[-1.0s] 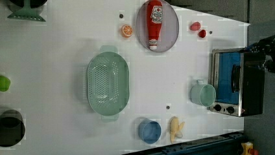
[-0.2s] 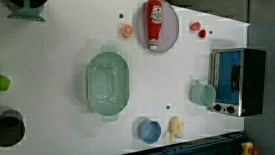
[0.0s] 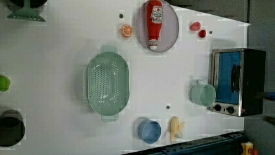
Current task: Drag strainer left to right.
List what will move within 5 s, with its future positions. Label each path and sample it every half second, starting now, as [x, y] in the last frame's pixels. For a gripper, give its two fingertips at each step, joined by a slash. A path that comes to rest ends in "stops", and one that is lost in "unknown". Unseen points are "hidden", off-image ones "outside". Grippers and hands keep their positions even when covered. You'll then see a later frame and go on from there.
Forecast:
green oval strainer: [108, 83] [108, 83] [108, 83] [108, 83] [109, 83] [112, 84] [117, 83] [129, 82] [140, 80] [152, 81] [165, 82]
black robot gripper: [255, 95]/[262, 118] [155, 91]/[169, 113] [121, 87]/[129, 110] [115, 79]/[121, 101] [113, 75]/[117, 96] [117, 75]/[119, 95] [122, 73]/[124, 93] [135, 72]/[137, 92] [146, 70]/[148, 89] [156, 71]/[158, 89] [168, 72]/[170, 90]

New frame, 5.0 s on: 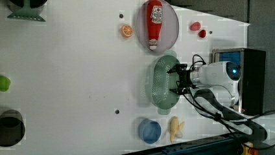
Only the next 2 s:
green oval strainer: [164, 82] [176, 80] [180, 81] stops
black robot gripper: [167, 72]/[169, 90] [179, 70]/[181, 87] [181, 73]/[183, 90] [188, 70]/[190, 87] [196, 73]/[202, 89]

